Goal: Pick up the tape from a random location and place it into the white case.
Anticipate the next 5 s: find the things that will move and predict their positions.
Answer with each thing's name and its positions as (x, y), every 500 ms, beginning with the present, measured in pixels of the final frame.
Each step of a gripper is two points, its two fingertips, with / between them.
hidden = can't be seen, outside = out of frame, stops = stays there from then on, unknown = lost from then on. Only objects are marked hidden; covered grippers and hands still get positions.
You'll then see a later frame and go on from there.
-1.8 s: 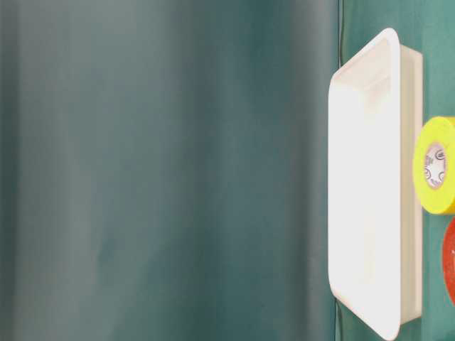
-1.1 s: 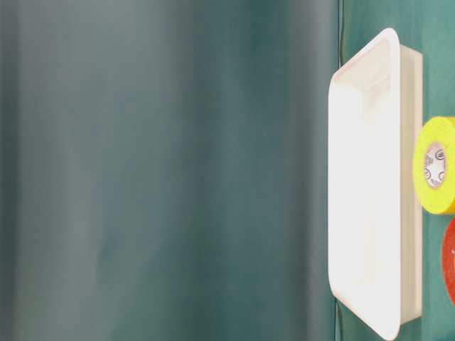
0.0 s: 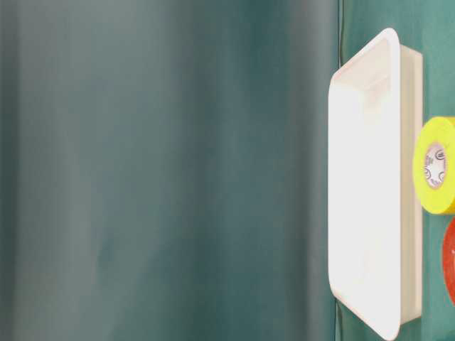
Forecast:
black robot gripper: outside outside outside outside (74, 332)/(83, 332) (81, 300)/(88, 300) (87, 267)/(93, 268) (111, 254)/(116, 256) (188, 309)/(192, 276) (190, 320)/(196, 280) (209, 318)/(211, 278)

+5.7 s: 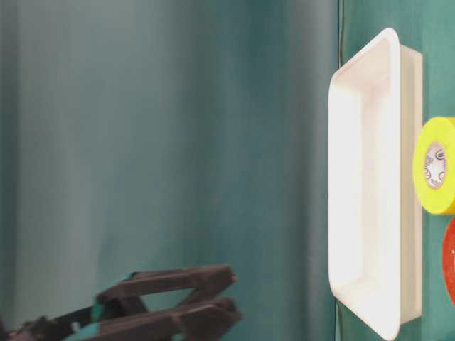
red tape roll: (452, 261) (452, 261) (452, 261) (452, 261) (452, 261) (452, 263) (447, 271) (387, 281) (284, 283) (227, 284) (170, 286)
black robot gripper: (239, 313)/(234, 275) (358, 307)/(328, 271) (442, 294)/(407, 262) (454, 292)/(436, 260) outside outside outside (405, 298)/(387, 280) (307, 295)/(280, 279) (243, 298)/(225, 282) (179, 301)/(170, 286)

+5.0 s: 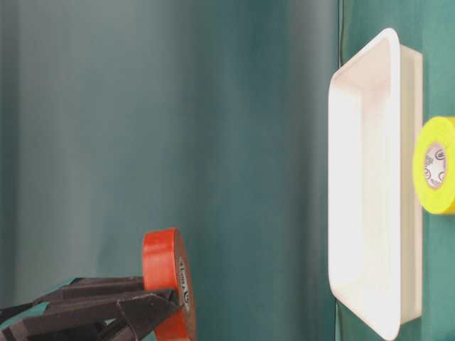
red tape roll: (169, 286) (169, 286) (168, 275) (169, 269) (171, 264) (175, 208) (170, 190) (188, 194) (207, 199) (260, 205) (318, 202)
black robot gripper: (178, 301)/(169, 286) (178, 301)/(169, 286) (175, 276)/(169, 273) (177, 263)/(171, 264) (179, 256)/(173, 257) (183, 198)/(177, 200) (178, 181)/(173, 183) (198, 185)/(192, 187) (218, 189)/(212, 191) (274, 195)/(266, 197) (337, 191)/(327, 193)

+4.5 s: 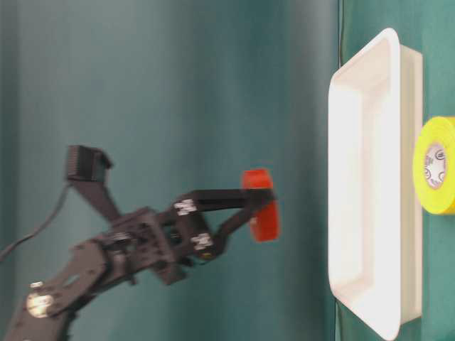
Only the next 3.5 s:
red tape roll: (260, 205) (319, 202) (357, 203) (369, 204) (376, 204) stops
black robot gripper: (274, 195)/(267, 197) (337, 191)/(328, 193) (377, 192)/(366, 194) (382, 192)/(368, 195) (387, 193)/(368, 197) (339, 201)/(327, 201) (300, 209)/(296, 207) (290, 209)/(288, 206)

